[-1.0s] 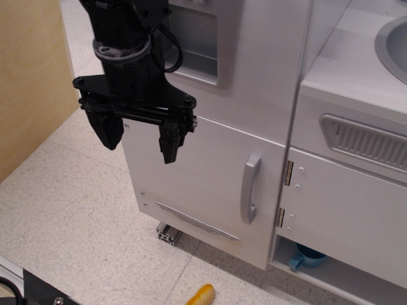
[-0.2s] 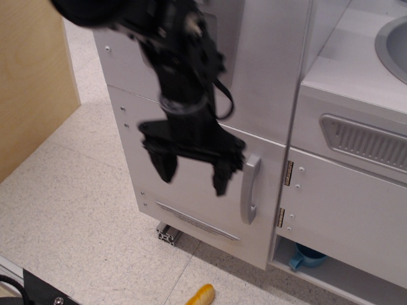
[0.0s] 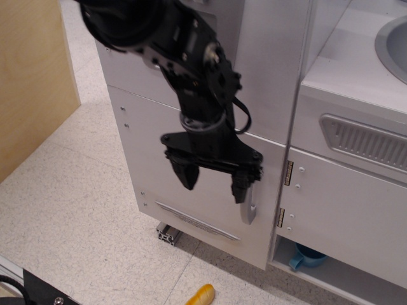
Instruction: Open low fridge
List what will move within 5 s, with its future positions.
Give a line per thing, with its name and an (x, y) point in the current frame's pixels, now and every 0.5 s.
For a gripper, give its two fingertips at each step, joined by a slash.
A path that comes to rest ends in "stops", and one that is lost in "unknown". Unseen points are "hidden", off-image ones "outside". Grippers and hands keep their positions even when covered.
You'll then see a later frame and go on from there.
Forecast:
white lower fridge door: (197, 179) (197, 179) (197, 179) (193, 185) (189, 190) (191, 189) (191, 189) (184, 192) (152, 210) (123, 221) (90, 223)
black robot gripper: (189, 189)/(239, 203) (224, 185)/(270, 198) (237, 187)/(270, 200) (224, 199)/(242, 206) (205, 199)/(229, 209) (204, 172)/(244, 191) (247, 156)/(292, 177) (257, 172)/(300, 194) (209, 186)/(249, 210) (135, 179)/(175, 198) (90, 182)/(128, 203)

